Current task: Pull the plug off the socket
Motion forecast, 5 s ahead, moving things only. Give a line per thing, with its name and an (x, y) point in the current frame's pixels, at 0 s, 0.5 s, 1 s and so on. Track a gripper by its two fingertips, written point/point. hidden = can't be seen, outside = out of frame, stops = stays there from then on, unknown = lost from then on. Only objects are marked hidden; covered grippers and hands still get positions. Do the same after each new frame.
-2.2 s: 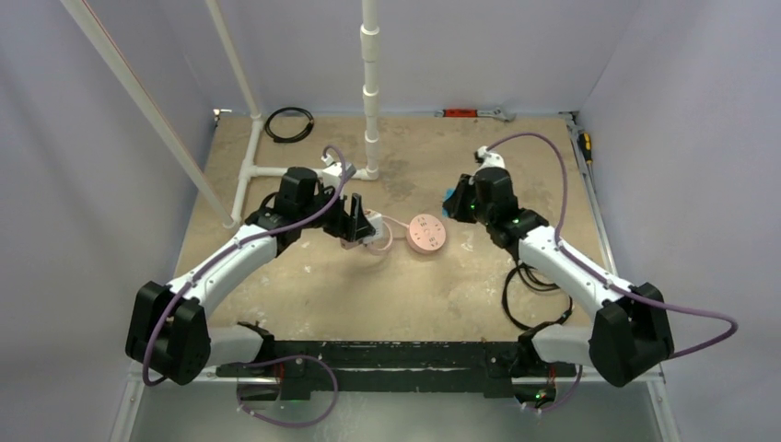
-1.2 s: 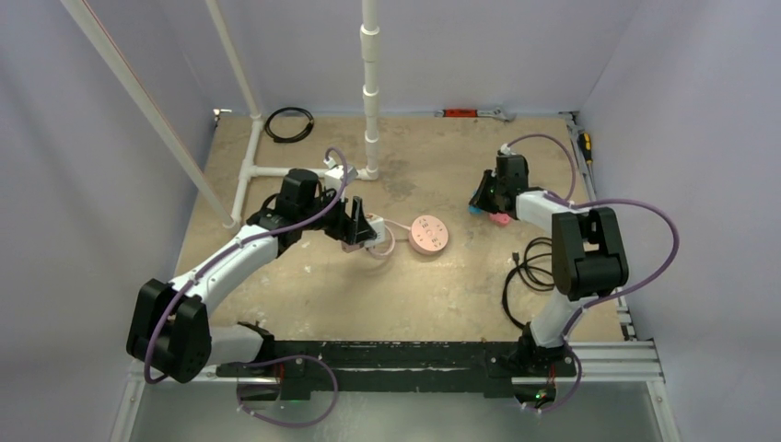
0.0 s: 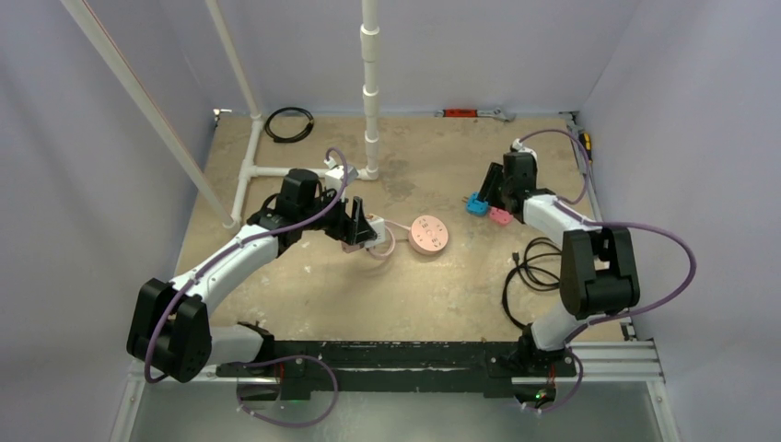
white cube socket: (373, 232) (376, 233) (374, 237) (372, 239) (371, 239) (371, 239) (370, 238) (371, 236) (373, 234) (355, 267) (365, 282)
pale pink plug adapter: (351, 244) (354, 245) (352, 246) (351, 247) (351, 247) (351, 247) (350, 246) (351, 245) (354, 244) (341, 282) (354, 303)
robot's left gripper: (358, 225)/(375, 234) (361, 227)/(377, 236) (360, 232)/(376, 239) (358, 236)/(375, 240) (357, 235)/(374, 240) (355, 235)/(373, 239) (356, 235)/(374, 239) (356, 233)/(374, 237) (359, 232)/(379, 238) (360, 213)/(379, 227) (339, 204)/(365, 215)
robot's right gripper: (481, 194)/(498, 200) (470, 196)/(492, 200) (419, 228)/(439, 217) (379, 265)/(396, 257) (358, 258)/(374, 253) (360, 255)/(376, 252) (362, 256)/(376, 253) (365, 253)/(372, 251) (369, 255)/(375, 253) (377, 255)/(381, 253) (376, 257)/(389, 248)

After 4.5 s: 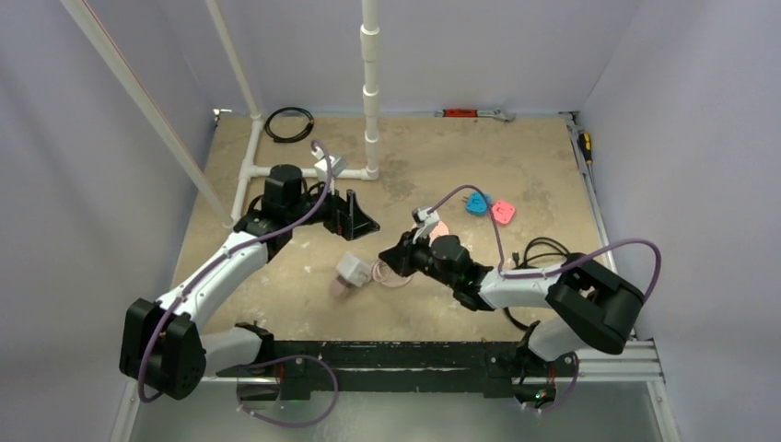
round pink power strip: (431, 237) (425, 237) (425, 237) (425, 237) (425, 235) (409, 233) (385, 257) (386, 256) (387, 258) (389, 263) (390, 269)
white cube socket: (354, 270) (366, 283) (366, 289) (365, 290) (376, 278) (393, 239) (399, 225) (396, 226) (398, 228) stops
pale pink plug adapter: (340, 286) (355, 304) (355, 305) (355, 305) (367, 293) (388, 254) (398, 240) (398, 239) (401, 241) (405, 242) (408, 239)
robot's left gripper: (359, 212)/(379, 226) (335, 203)/(362, 213) (326, 199)/(354, 208) (326, 200)/(354, 209) (338, 197)/(362, 212) (358, 201)/(371, 227) (374, 212)/(382, 242) (379, 224)/(391, 255) (372, 221)/(385, 257) (373, 219)/(386, 252) (389, 233)/(396, 255)
robot's right gripper: (379, 253)/(382, 252) (372, 259)/(388, 247) (348, 285)/(372, 260) (352, 286)/(369, 267) (370, 264)/(387, 251) (395, 219)/(406, 212) (399, 216)/(402, 212) (397, 214)/(396, 212) (399, 217)/(399, 214) stops

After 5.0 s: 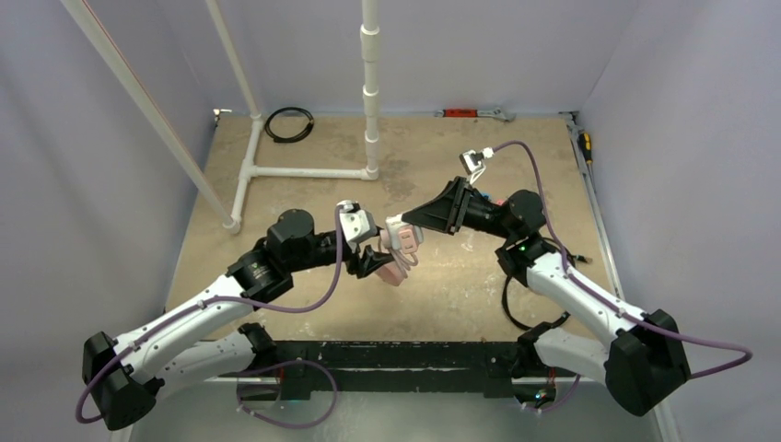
round pink power strip: (390, 269) (392, 272) (391, 299) (388, 291) (386, 289) (384, 287) (383, 286) (379, 295) (372, 315) (364, 330) (363, 331)
white cube socket: (403, 231) (404, 230) (406, 231) (409, 237) (409, 234) (409, 233) (411, 231) (410, 234) (407, 243) (407, 248) (406, 249)
robot's left gripper: (389, 233)/(396, 255) (395, 238)/(400, 251) (396, 251)/(397, 254) (385, 229)/(398, 269) (386, 208)/(403, 250) (399, 211)/(413, 253) (404, 213)/(417, 249) (407, 218)/(416, 243) (402, 229)/(411, 252) (400, 245)/(409, 263) (401, 244)/(410, 262)
robot's right gripper: (403, 215)/(402, 215) (403, 210)/(402, 213) (403, 211)/(403, 215) (407, 218)/(409, 219) (407, 215)/(409, 218) (407, 213)/(410, 217) (407, 212)/(411, 216) (409, 210)/(412, 215) (420, 214)/(435, 216) (434, 221)/(450, 218) (414, 239)/(429, 234)

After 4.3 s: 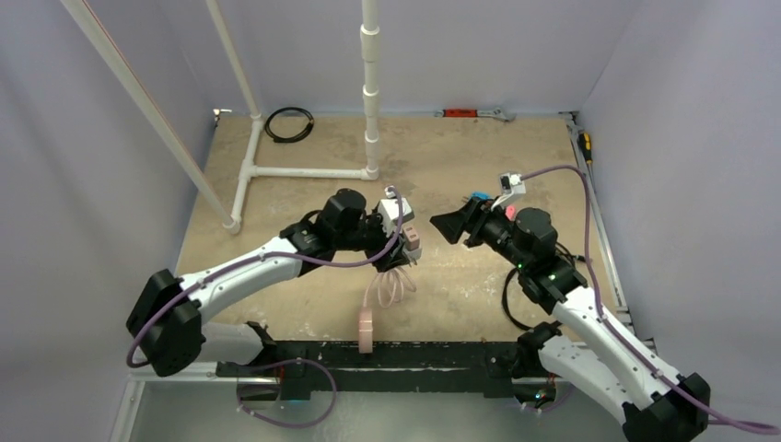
robot's right gripper: (433, 217)/(451, 215) (415, 239)/(430, 233) (408, 241)/(423, 235) stops

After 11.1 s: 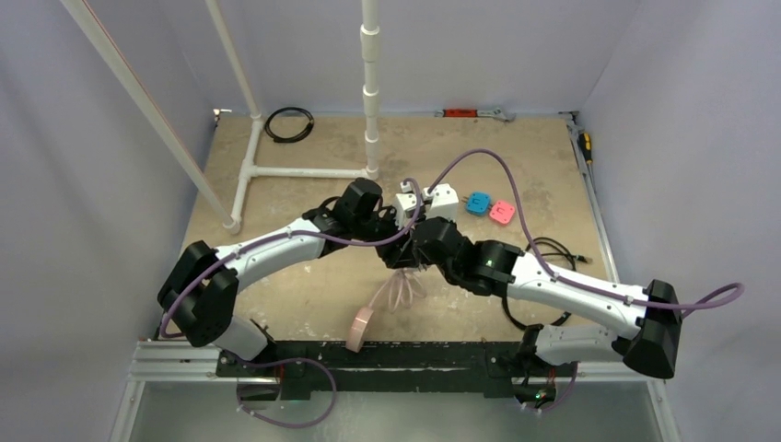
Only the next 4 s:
round pink power strip: (359, 328) (360, 328) (365, 327) (381, 339) (386, 337) (382, 333) (379, 327) (376, 317) (373, 307)
white cube socket: (409, 253) (416, 250) (418, 247) (415, 251) (417, 249) (408, 244) (398, 236) (389, 225) (380, 213)
pale pink plug adapter: hidden hidden hidden hidden hidden (423, 222) (437, 221) (462, 220) (486, 219)
robot's left gripper: (409, 245)/(417, 261) (409, 242)/(418, 258) (410, 239)/(419, 254) (414, 245)/(422, 260) (413, 244)/(421, 259) (393, 240)/(405, 254) (390, 238)/(403, 252) (368, 208)/(384, 222) (366, 209)/(382, 223)
robot's right gripper: (417, 239)/(428, 236) (421, 233)/(431, 232) (423, 230)/(432, 229) (422, 238)/(432, 235) (422, 236)/(432, 233) (422, 221)/(432, 219) (423, 221)/(433, 219) (470, 205)/(479, 207) (488, 213)/(495, 217)

